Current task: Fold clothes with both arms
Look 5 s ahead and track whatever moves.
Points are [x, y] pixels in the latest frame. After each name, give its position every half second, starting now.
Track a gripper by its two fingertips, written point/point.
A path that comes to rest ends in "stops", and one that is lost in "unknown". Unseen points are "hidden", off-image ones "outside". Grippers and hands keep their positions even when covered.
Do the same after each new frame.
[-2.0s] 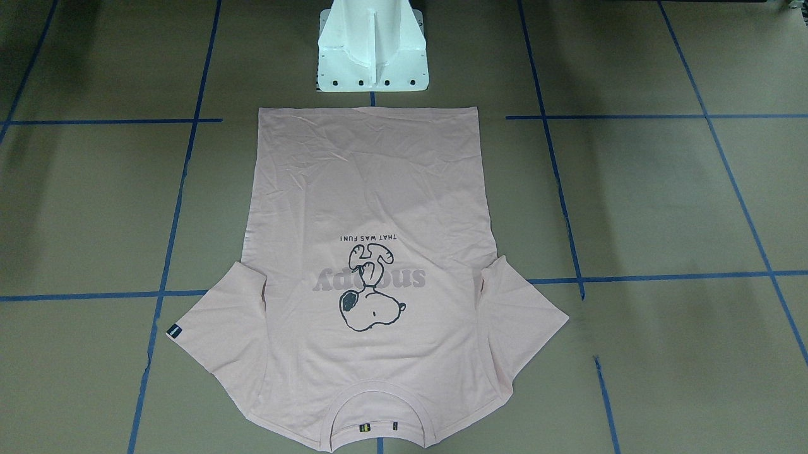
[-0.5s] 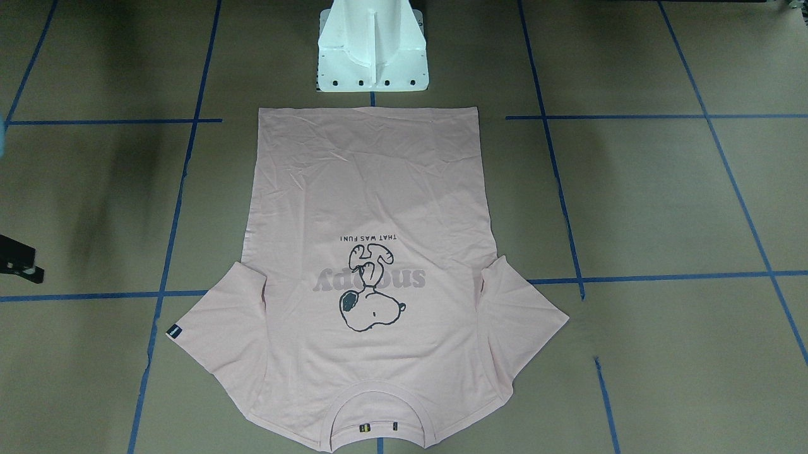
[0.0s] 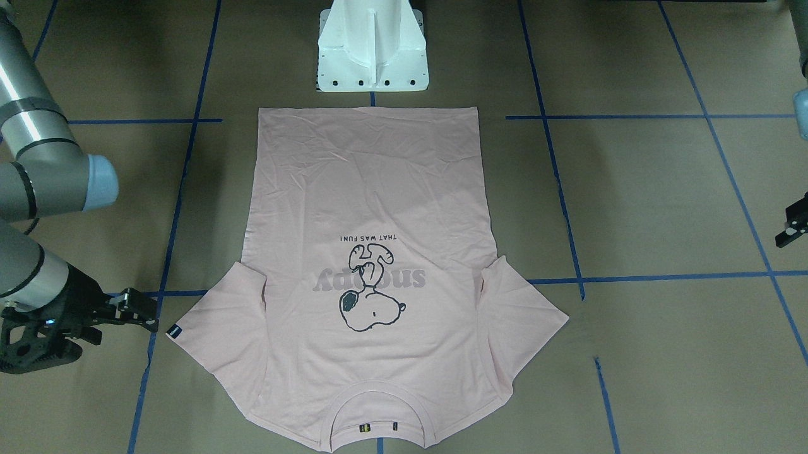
robot's left gripper: outside/[781, 244] outside/[759, 253] outside/[757, 253] outside/[757, 252] outside/[756, 253] outside/[757, 252] outside/[757, 252] outside/[757, 252] outside/[756, 253] [795, 281]/[743, 264] [684, 295]/[637, 292]
robot's right gripper: [155, 329]/[101, 342] [188, 335]/[137, 346] [199, 330]/[152, 340] [198, 330]/[155, 339] [185, 335]/[172, 338] [197, 340]/[196, 341] [260, 320]/[259, 320] [309, 325]/[308, 325] [323, 330]/[301, 337] [349, 324]/[299, 333] [312, 280]/[260, 279]

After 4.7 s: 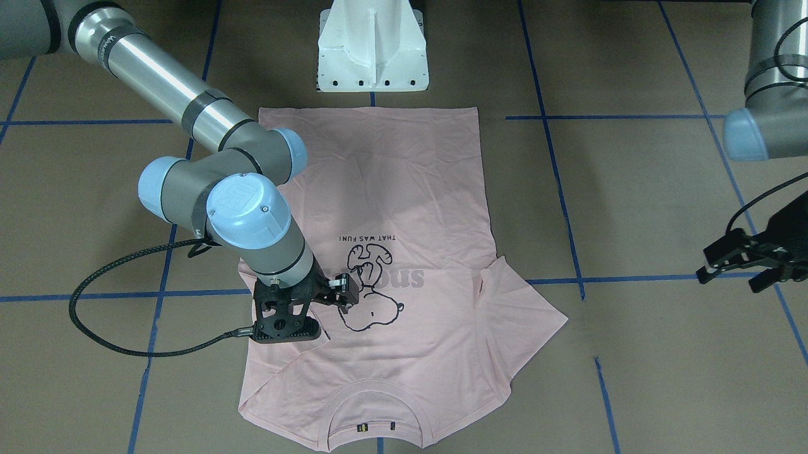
robot's left gripper: [749, 289]/[699, 280] [630, 298]/[584, 300] [585, 311]/[542, 316] [582, 315]/[540, 319] [576, 313]/[536, 318] [564, 318]/[543, 320] [540, 321]/[540, 321] [482, 322]/[482, 322] [433, 322]/[431, 323] [430, 307]/[399, 313] [458, 247]/[414, 249]
robot's right gripper: [344, 309]/[293, 313] [274, 257]/[222, 254] [256, 252]/[203, 250] [257, 252]/[204, 251] [257, 253]/[205, 251] [258, 252]/[206, 250] [259, 252]/[207, 250] [260, 251]/[207, 250] [266, 246]/[214, 245] [269, 243]/[218, 242] [258, 210]/[208, 209]

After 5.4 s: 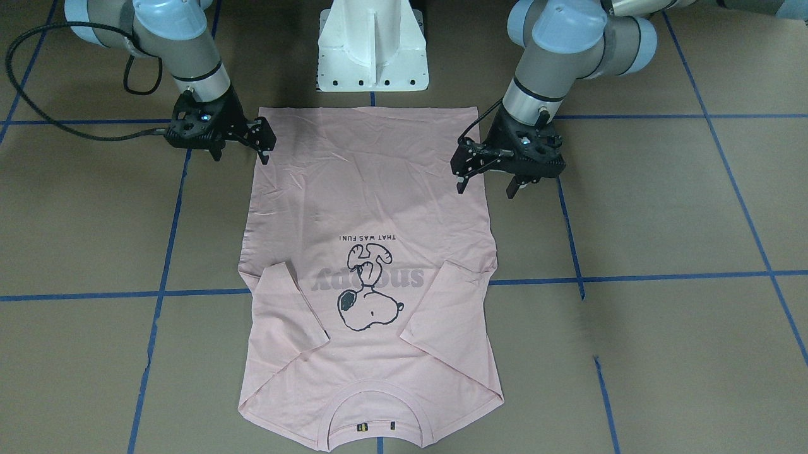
robot's left gripper: [507, 197]/[462, 192] [526, 187]/[481, 182] [525, 185]/[480, 180] [524, 184]/[479, 178] [524, 184]/[478, 178] [522, 184]/[477, 177] [521, 185]/[476, 179] [498, 155]/[459, 159] [471, 105]/[438, 115] [474, 96]/[441, 108] [481, 99]/[450, 111]
robot's right gripper: [267, 162]/[224, 159] [288, 128]/[250, 125] [287, 121]/[250, 118] [281, 121]/[245, 117] [278, 119]/[253, 117] [274, 117]/[263, 116] [273, 114]/[272, 114] stops

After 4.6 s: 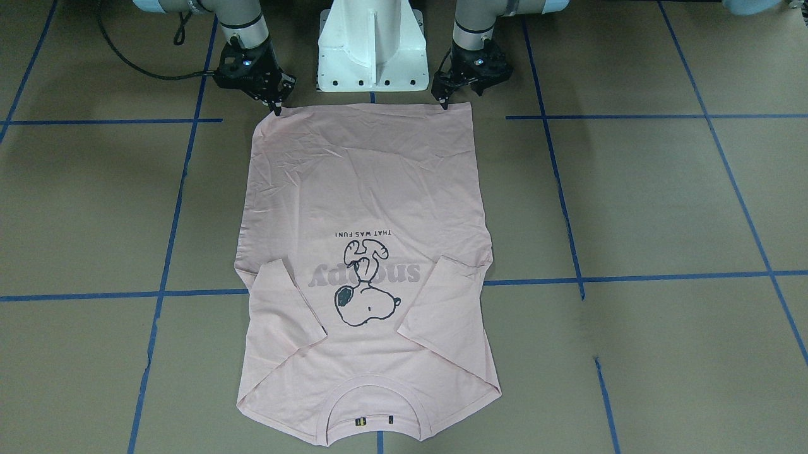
pink Snoopy T-shirt: [366, 271] [366, 271] [366, 271] [366, 271] [366, 270] [366, 268] [368, 258] [372, 229] [377, 209] [379, 239] [382, 264]
robot's left gripper: [476, 96]/[444, 108] [482, 99]/[451, 112] [483, 104]/[454, 117] [480, 107]/[457, 117] [473, 110]/[459, 115] [462, 109]/[462, 110] [466, 87]/[465, 87] [459, 35]/[459, 35] [462, 39]/[461, 39] [482, 116]/[481, 116] [507, 214]/[506, 214]
robot's right gripper: [279, 116]/[278, 116] [278, 116]/[277, 116] [277, 118]/[276, 117] [276, 117]/[275, 117] [275, 118]/[274, 118] [274, 117]/[273, 117] [272, 100]/[272, 100] [269, 60]/[268, 60] [264, 81]/[263, 81] [256, 170]/[255, 170] [265, 264]/[264, 264]

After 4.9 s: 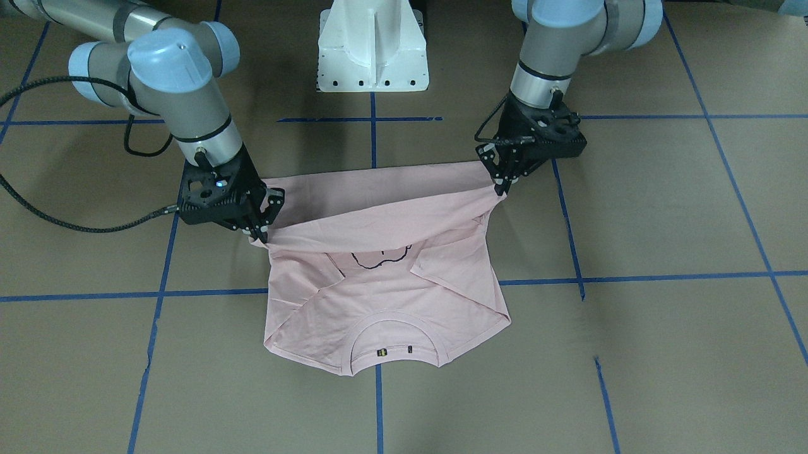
pink Snoopy T-shirt: [381, 262] [383, 271] [385, 279] stops
robot's left gripper: [500, 191]/[499, 192] [530, 268]/[529, 269] [531, 299]/[530, 299] [531, 314]/[530, 314] [526, 316]/[525, 316] [537, 314]/[515, 317] [543, 301]/[499, 307] [534, 290]/[490, 296] [528, 286]/[485, 292] stops
robot's right gripper: [264, 241]/[263, 241] [267, 320]/[266, 320] [264, 351]/[263, 351] [266, 355]/[265, 355] [270, 353]/[268, 353] [285, 345]/[251, 352] [279, 286]/[229, 293] [277, 234]/[232, 233] [274, 236]/[230, 233] [276, 233]/[233, 230] [279, 230]/[239, 228]

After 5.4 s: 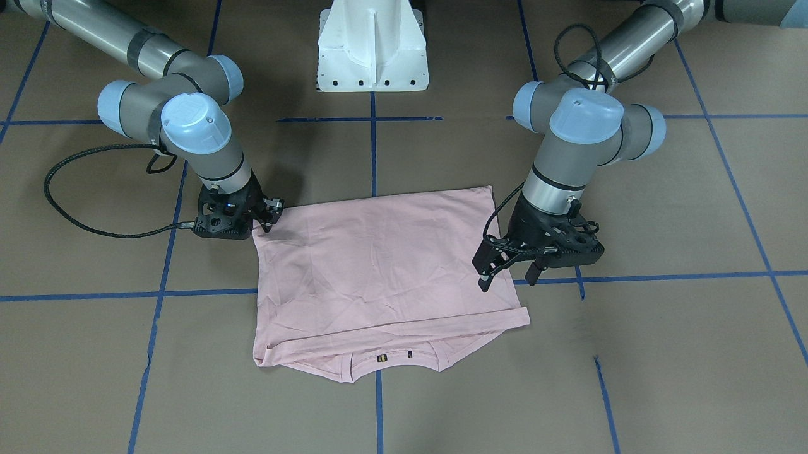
pink Snoopy T-shirt: [385, 281] [372, 270] [358, 259] [345, 248] [334, 232] [324, 216] [317, 204] stops
robot's left gripper: [527, 284]/[484, 289] [526, 283]/[483, 288] [525, 282]/[482, 287] [524, 282]/[481, 286] [519, 279]/[476, 283] [500, 256]/[460, 261] [466, 183]/[433, 197] [455, 165]/[427, 182] [459, 173]/[434, 188] [455, 178]/[438, 189] [446, 184]/[446, 184]
robot's right gripper: [269, 230]/[254, 229] [263, 221]/[262, 221] [248, 199]/[247, 199] [243, 165]/[242, 165] [257, 103]/[255, 103] [277, 99]/[249, 98] [279, 126]/[239, 124] [275, 136]/[235, 134] stops

